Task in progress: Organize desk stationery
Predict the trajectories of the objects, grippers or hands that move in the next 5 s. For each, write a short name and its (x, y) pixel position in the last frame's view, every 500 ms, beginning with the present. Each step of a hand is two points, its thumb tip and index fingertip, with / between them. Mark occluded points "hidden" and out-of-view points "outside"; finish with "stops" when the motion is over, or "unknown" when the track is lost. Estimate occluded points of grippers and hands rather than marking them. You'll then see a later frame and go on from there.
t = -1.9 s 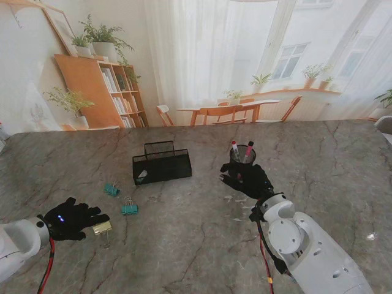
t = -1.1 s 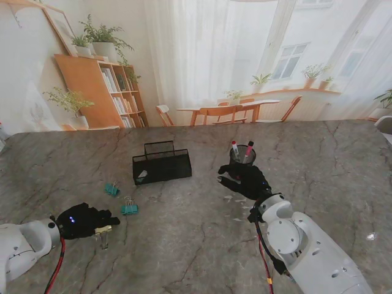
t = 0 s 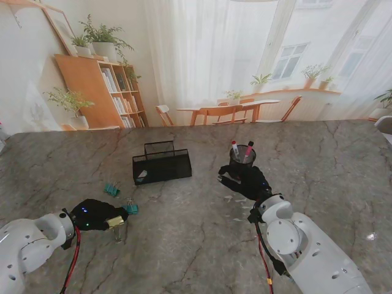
yellow binder clip: (116, 224) (115, 222) (115, 220) (116, 214) (120, 200) (130, 169) (143, 155) (153, 144) (155, 142) stops
left robot hand: (109, 225)/(127, 216) (109, 225)/(124, 214) (108, 224)/(122, 211) (111, 216)/(123, 204) (118, 197)/(127, 189) (128, 165)/(137, 159) (142, 148)/(150, 143) (155, 135)/(162, 130) (160, 139)/(170, 132) (159, 146)/(170, 130) (156, 147)/(168, 137)
right robot hand: (218, 178)/(219, 173) (218, 178)/(219, 173) (218, 178)/(219, 173) (219, 178)/(220, 173) (221, 176)/(222, 171) (221, 176)/(222, 171) (223, 176)/(224, 171) stops

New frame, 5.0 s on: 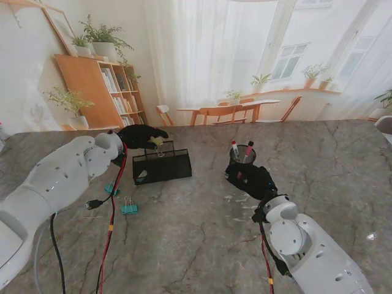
yellow binder clip: (157, 143) (165, 159) stops
left robot hand: (156, 147)/(168, 137) (157, 149)/(167, 146) (162, 151)/(173, 136) (151, 162)/(164, 138) (136, 187)/(150, 164) (132, 212)/(146, 190) (131, 218)/(144, 198) (133, 215)/(146, 200) (136, 212)/(145, 203) (136, 212)/(143, 205) (134, 213)/(140, 205)

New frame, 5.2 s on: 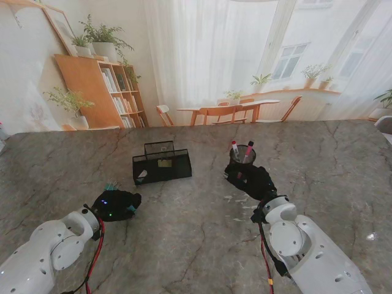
teal binder clip: (130, 208) (131, 205) (136, 197) (148, 177) (157, 155) (161, 142) (163, 141) (161, 149) (156, 161) stops
left robot hand: (133, 214)/(138, 205) (133, 209)/(140, 200) (138, 200)/(145, 191) (149, 180)/(156, 171) (157, 158)/(165, 149) (162, 144)/(169, 136) (165, 141)/(171, 134) (165, 146)/(173, 135) (165, 150)/(176, 129) (147, 164)/(158, 137) (128, 179)/(129, 150)

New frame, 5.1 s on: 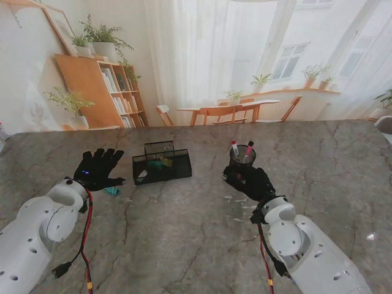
teal binder clip: (112, 189) (112, 189) (112, 189) (112, 189) (114, 189) (114, 189) (112, 189) (116, 178) (133, 150) (149, 136) (155, 138)
left robot hand: (125, 182)/(123, 153) (117, 192)/(113, 163) (118, 197)/(108, 170) (120, 198)/(109, 172) (122, 196)/(112, 175) (120, 194)/(116, 177) (118, 195)/(113, 178) (122, 184)/(116, 167) (139, 156)/(135, 140) (153, 142)/(151, 127) (159, 143)/(158, 129)
right robot hand: (223, 177)/(224, 172) (221, 179)/(222, 174) (218, 181)/(219, 177) (215, 182)/(217, 178) (215, 183)/(216, 178) (215, 183)/(216, 178) (215, 183)/(216, 178) (215, 182)/(217, 178) (218, 180)/(219, 176) (222, 179)/(223, 175) (224, 179)/(225, 174)

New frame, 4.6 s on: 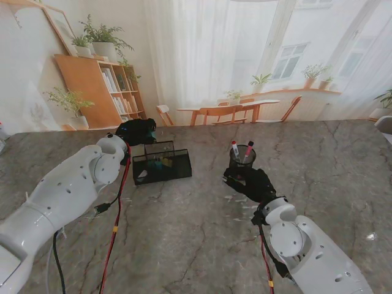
yellow binder clip: (166, 161) (166, 161) (166, 161) (166, 161) (166, 161) (166, 161) (166, 161) (166, 162) (165, 164) (158, 171) (142, 183)
teal binder clip: (155, 163) (155, 163) (155, 163) (155, 163) (155, 163) (155, 163) (155, 163) (155, 164) (154, 167) (147, 174) (129, 185)
teal binder clip: (151, 134) (156, 139) (161, 143) (161, 146) (160, 147) (162, 147) (163, 148) (163, 148) (162, 150) (156, 156) (141, 168)
black mesh desk organizer: (162, 164) (162, 164) (162, 164) (162, 164) (162, 164) (162, 164) (162, 164) (162, 165) (160, 167) (153, 174) (136, 186)
left robot hand: (156, 140)/(154, 126) (159, 144)/(159, 130) (163, 148)/(164, 134) (160, 152)/(165, 140) (160, 157)/(166, 143) (164, 160)/(170, 140) (167, 162)/(175, 135) (166, 160)/(175, 139) (166, 161)/(174, 146) (159, 169)/(168, 155) (141, 183)/(152, 168)

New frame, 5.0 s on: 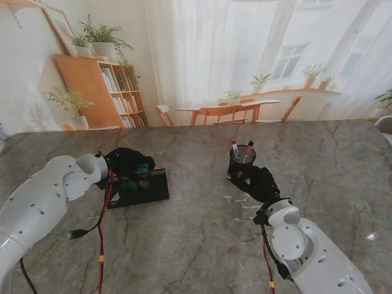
yellow binder clip: (142, 183) (125, 191) (112, 198) (101, 202) (96, 204) (97, 204) (99, 204) (98, 202) stops
teal binder clip: (130, 185) (113, 194) (99, 200) (88, 205) (82, 207) (84, 206) (86, 205) (85, 204) stops
teal binder clip: (141, 168) (123, 177) (110, 186) (97, 190) (91, 193) (93, 193) (94, 193) (93, 190) (91, 187) stops
black mesh desk organizer: (137, 186) (119, 194) (106, 200) (94, 204) (88, 207) (89, 206) (91, 206) (90, 204) stops
left robot hand: (141, 183)/(153, 168) (124, 190)/(137, 176) (111, 197)/(124, 184) (100, 200)/(112, 189) (94, 203)/(107, 193) (96, 203)/(109, 193) (98, 204)/(111, 192) (99, 202)/(111, 187) (101, 200)/(111, 182) (107, 194)/(115, 173) (117, 175)/(125, 150)
right robot hand: (227, 176)/(228, 171) (225, 177)/(227, 172) (223, 178)/(224, 173) stops

